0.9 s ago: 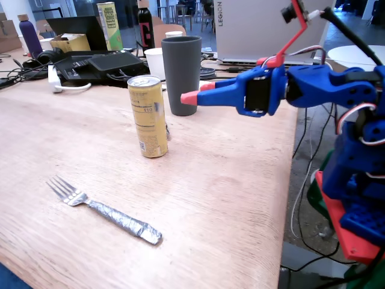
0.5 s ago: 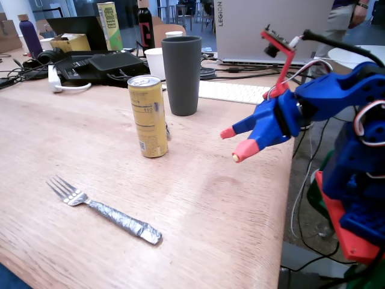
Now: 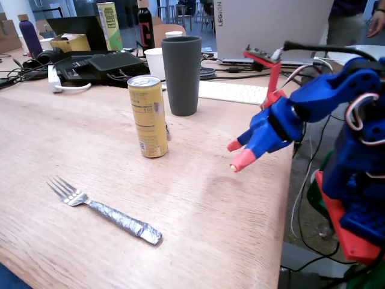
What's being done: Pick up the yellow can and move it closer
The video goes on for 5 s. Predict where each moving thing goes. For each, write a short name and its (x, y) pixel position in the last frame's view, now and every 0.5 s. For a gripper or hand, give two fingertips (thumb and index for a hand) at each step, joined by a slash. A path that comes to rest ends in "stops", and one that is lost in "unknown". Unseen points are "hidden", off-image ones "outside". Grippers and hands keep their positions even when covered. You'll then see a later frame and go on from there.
yellow can: (149, 117) (149, 117) (149, 117) (149, 117) (149, 117) (149, 117) (149, 117) (149, 117) (150, 116) (149, 111) (144, 109)
blue gripper with red fingertips: (232, 169)/(228, 148) (211, 148)/(223, 139) (189, 126)/(215, 116) (170, 126)/(193, 111) (158, 123)/(180, 107) (161, 122)/(183, 107) (164, 121)/(185, 107) (147, 117)/(171, 101) (136, 116)/(160, 96) (125, 115)/(148, 93) (119, 108)/(138, 95)
human hand: (371, 24)/(368, 36) outside (212, 6)/(209, 13) outside (212, 9)/(206, 16) stops

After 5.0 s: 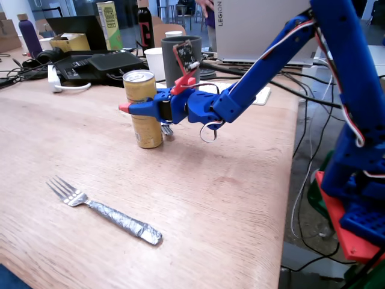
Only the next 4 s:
yellow can: (144, 109) (144, 118) (186, 113) (220, 126) (224, 145) stops
blue gripper with red fingertips: (119, 108)/(138, 95) (115, 120)/(135, 103) (157, 117)/(175, 97) (193, 134)/(207, 112) (197, 154)/(210, 130) stops

